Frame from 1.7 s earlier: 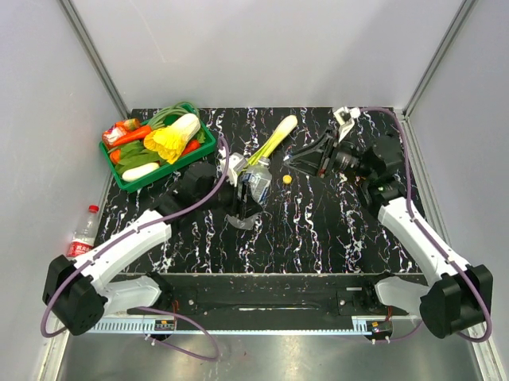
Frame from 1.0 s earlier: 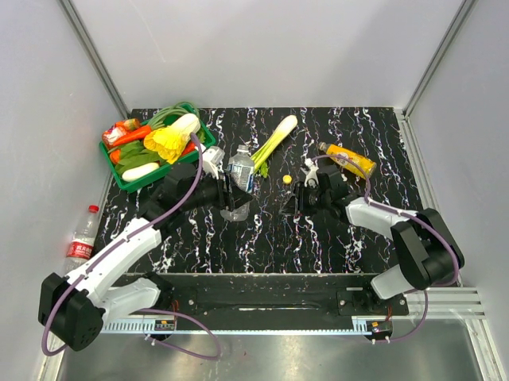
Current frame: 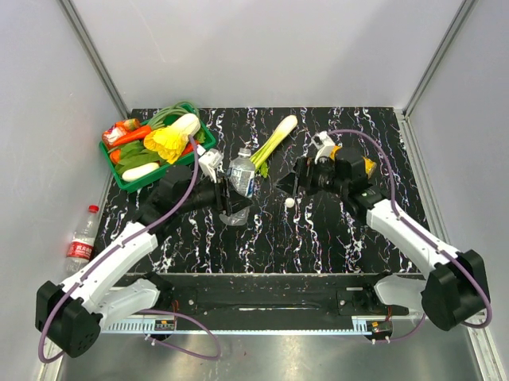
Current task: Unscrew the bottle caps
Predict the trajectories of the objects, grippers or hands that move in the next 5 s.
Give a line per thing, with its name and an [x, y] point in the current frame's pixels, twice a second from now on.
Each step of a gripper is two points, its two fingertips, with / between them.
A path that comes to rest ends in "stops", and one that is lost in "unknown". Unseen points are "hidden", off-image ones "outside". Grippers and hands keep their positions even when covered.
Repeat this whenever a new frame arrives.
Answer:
clear bottle with blue label: [239, 187] [254, 197] [261, 202] [264, 201] [271, 196] [272, 181] [267, 175] [269, 181] stops
robot's left gripper: [243, 196]/[253, 201] [260, 210]/[267, 218] [265, 210]/[272, 220] [265, 210]/[272, 219] [256, 202]/[271, 217] [227, 186]/[249, 199] [223, 186]/[246, 199] [220, 187]/[244, 198] [198, 188]/[225, 191] [163, 190]/[191, 186] [127, 192]/[155, 186]
robot's right gripper: [275, 184]/[292, 181] [272, 177]/[281, 170] [270, 174]/[275, 170] [271, 171]/[272, 170] [274, 173]/[278, 171] [280, 156]/[285, 155] [267, 153]/[273, 150] [263, 165]/[273, 160] [257, 163]/[280, 151] [262, 165]/[285, 154] [268, 169]/[292, 158]

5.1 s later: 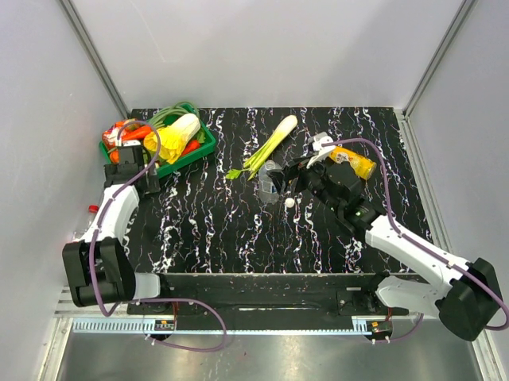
clear bottle with red label: [83, 240] [83, 240] [83, 240] [83, 240] [83, 240] [86, 229] [88, 217] [134, 170] [200, 158] [264, 163] [270, 167]
red bottle cap: [93, 209] [93, 209] hidden hidden hidden hidden hidden hidden [203, 125] [271, 129] [279, 133]
robot's left gripper: [119, 192]/[147, 188] [96, 196]/[124, 195] [83, 211]/[110, 208] [80, 218]/[103, 216] [78, 221]/[97, 219] [82, 219]/[95, 217] [70, 194]/[84, 186] [121, 151]/[136, 147] [216, 125]/[227, 129] [267, 136]/[275, 143] [270, 136]/[281, 145]
robot's right gripper: [269, 171]/[293, 160] [274, 171]/[297, 160] [276, 171]/[300, 161] [281, 168]/[306, 159] [282, 168]/[308, 159] [282, 169]/[307, 160] [275, 169]/[300, 158] [265, 167]/[287, 152] [250, 179]/[265, 159] [249, 175]/[264, 155] [253, 167]/[262, 156]

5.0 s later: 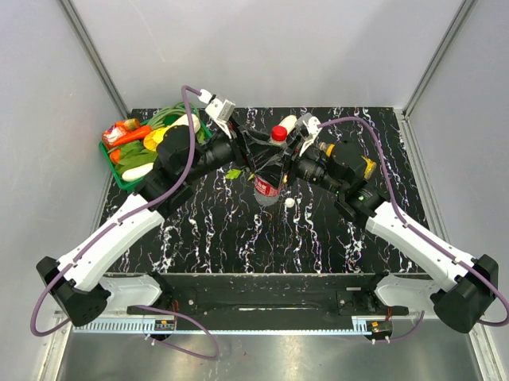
clear bottle with red label: [270, 167] [272, 164] [276, 155] [282, 149] [287, 146] [278, 147] [267, 154] [265, 164] [267, 171] stops
red bottle cap: [279, 133] [279, 129] [287, 117] [299, 106] [307, 102] [298, 106] [287, 117] [285, 128] hidden hidden hidden
robot's left gripper: [270, 136]/[281, 145] [205, 121]/[233, 132] [233, 153]/[248, 161] [280, 166]/[287, 175] [292, 164]/[293, 170] [284, 166]/[286, 173] [247, 168]/[257, 176] [249, 182]/[263, 192] stops
robot's right gripper: [253, 167]/[262, 156] [254, 163]/[266, 154] [265, 143]/[275, 139] [268, 142]/[277, 137] [271, 138]/[280, 134] [277, 136]/[294, 129] [283, 131]/[303, 127] [279, 128]/[295, 126] [279, 131]/[293, 131] [279, 132]/[291, 134] [279, 132]/[287, 134]

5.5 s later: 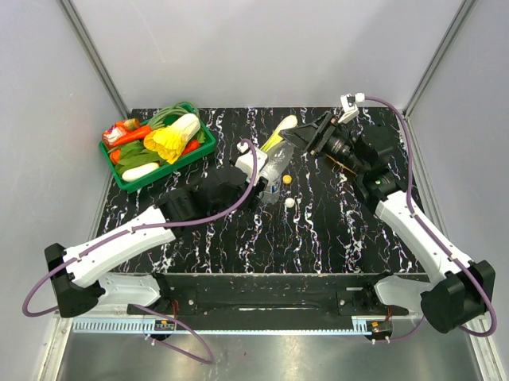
clear bottle with red label: [268, 171] [268, 172] [270, 176] [276, 188] [281, 199] [276, 195] [270, 184] [270, 180] [270, 181] [270, 183] [272, 194]
red bottle cap: hidden hidden hidden hidden [305, 160] [298, 155] [292, 150] hidden [293, 148] [293, 149] [296, 156]
robot's left gripper: [247, 184]/[262, 193] [247, 184]/[261, 194] [251, 188]/[265, 198] [273, 202]/[281, 214] [282, 217]/[283, 230] [269, 209]/[275, 222] [255, 195]/[267, 208] [249, 193]/[263, 204] [249, 193]/[262, 204] [251, 194]/[264, 205] [264, 205]/[272, 217]
robot's right gripper: [281, 132]/[288, 134] [284, 132]/[287, 134] [285, 136]/[288, 137] [288, 144]/[288, 138] [295, 160]/[290, 148] [294, 155]/[294, 132] [289, 142]/[298, 132] [286, 141]/[294, 137] [287, 140]/[290, 138] [287, 141]/[289, 140] [288, 147]/[290, 143]

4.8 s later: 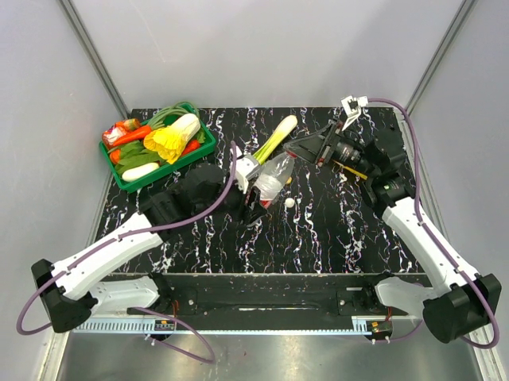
clear bottle with red label: [270, 187] [275, 204] [274, 219] [270, 223] [263, 216] [262, 208] [263, 207] [265, 205] [268, 203] [278, 209] [281, 212]
red bottle cap: [293, 152] [301, 163] [311, 169] [317, 170] hidden hidden [301, 206] [324, 199] [325, 217] [313, 211] [315, 212]
robot's left gripper: [256, 199]/[267, 210] [273, 216]/[275, 229] [271, 237]/[266, 250] [269, 235]/[264, 249] [260, 229]/[263, 242] [259, 220]/[264, 232] [260, 220]/[265, 232] [261, 218]/[266, 230] [263, 216]/[268, 228] [272, 218]/[276, 231] [274, 223]/[278, 235]
robot's right gripper: [286, 144]/[288, 142] [294, 158]/[294, 150] [305, 175]/[302, 163] [311, 159]/[311, 149] [313, 178]/[319, 177] [319, 207]/[325, 209] [311, 202]/[332, 209] [309, 188]/[330, 192] [305, 182]/[319, 171] [293, 180]/[296, 169] [294, 177]/[295, 173]

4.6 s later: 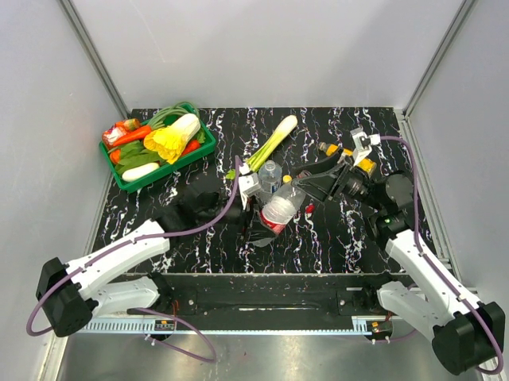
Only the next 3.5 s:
clear bottle with red label: [280, 210] [281, 212] [290, 212] [302, 201] [305, 207] [305, 211] stops
red bottle cap: [310, 209] [316, 212] [324, 207] stops
robot's left gripper: [274, 221]/[277, 233] [274, 221]/[278, 237] [261, 201]/[274, 224] [244, 187]/[264, 205] [219, 180]/[245, 188] [227, 184]/[252, 192] [233, 186]/[257, 194] [236, 190]/[259, 197]
robot's right gripper: [293, 180]/[294, 169] [295, 178]/[295, 173] [295, 180]/[299, 176] [309, 165]/[316, 164] [303, 176]/[311, 174] [305, 184]/[314, 181] [297, 196]/[321, 187] [295, 186]/[318, 175]

